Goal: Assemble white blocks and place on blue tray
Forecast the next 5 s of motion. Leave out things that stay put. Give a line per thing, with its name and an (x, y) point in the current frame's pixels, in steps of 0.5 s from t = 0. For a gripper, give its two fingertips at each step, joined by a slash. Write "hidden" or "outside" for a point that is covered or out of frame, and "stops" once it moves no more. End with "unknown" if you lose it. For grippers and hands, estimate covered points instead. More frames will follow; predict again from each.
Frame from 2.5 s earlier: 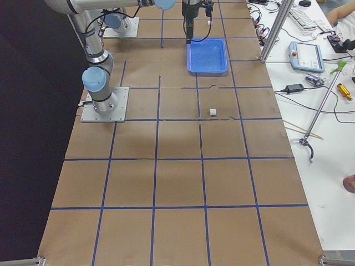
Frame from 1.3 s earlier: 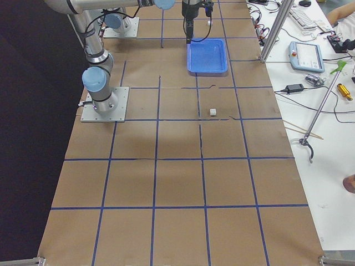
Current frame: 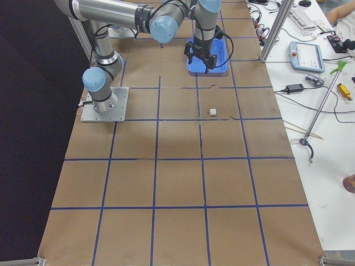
white block: hidden hidden hidden (210, 23) (210, 23) (210, 23) (209, 25) (208, 29) (207, 32) (206, 37) (204, 43)
robot's left gripper: outside outside/(195, 5) (207, 7)/(206, 14) (209, 13)/(210, 19) (210, 18)/(211, 24) (210, 22)/(210, 25) (210, 21)/(210, 23) (212, 21)/(211, 24) (209, 31)/(209, 34) (201, 40)/(198, 42) (205, 44)/(201, 45)
robot's right gripper: (191, 64)/(206, 73) (195, 81)/(213, 85) (198, 85)/(216, 86) (205, 93)/(222, 93) (211, 105)/(226, 106) (208, 109)/(223, 109) (206, 114)/(220, 114) (205, 114)/(218, 114) (208, 113)/(217, 114) (210, 113)/(216, 113) (215, 108)/(220, 108)

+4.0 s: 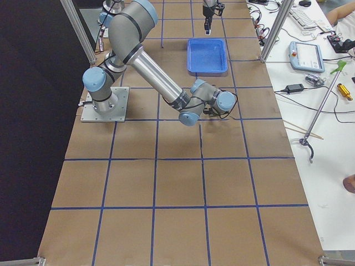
white block: (213, 112) (213, 110) (213, 107) (212, 90) (210, 70) (209, 64) (209, 65) (209, 65) (208, 62) (208, 58) (207, 55)
white block: (207, 32) (206, 37) (204, 43) hidden hidden hidden hidden hidden hidden hidden hidden
robot's left gripper: (209, 31)/(209, 34) (201, 40)/(198, 42) (205, 44)/(201, 45) (209, 47)/(204, 48) (206, 51)/(202, 51) (207, 52)/(202, 53) (207, 52)/(201, 53) (208, 37)/(198, 40) (199, 14)/(191, 17) outside/(186, 5) outside
robot's right gripper: (208, 113)/(217, 114) (210, 113)/(216, 113) (215, 108)/(220, 108) (212, 90)/(218, 89) (207, 70)/(213, 70) (204, 63)/(210, 63) (203, 64)/(209, 64) (205, 66)/(211, 66) (207, 58)/(212, 58) (205, 51)/(210, 52) (205, 54)/(210, 55)

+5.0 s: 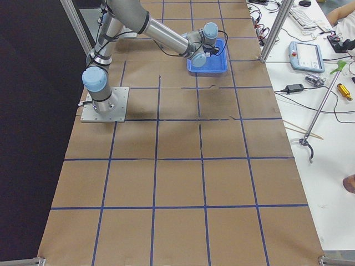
robot's right gripper: (205, 54)/(210, 55) (204, 57)/(209, 58) (203, 57)/(207, 57) (201, 58)/(206, 58) (201, 57)/(205, 57) (200, 56)/(205, 57) (200, 56)/(205, 56) (200, 56)/(205, 56) (200, 56)/(205, 56) (197, 55)/(209, 56) (198, 54)/(210, 55)

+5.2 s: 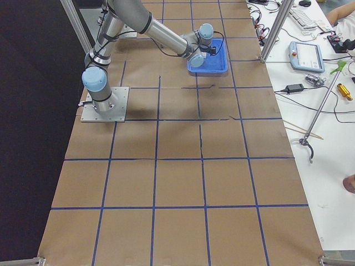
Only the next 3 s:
robot's right gripper: (198, 53)/(210, 54) (198, 51)/(210, 55) (198, 48)/(209, 55) (195, 41)/(202, 52) (191, 34)/(191, 45) stops

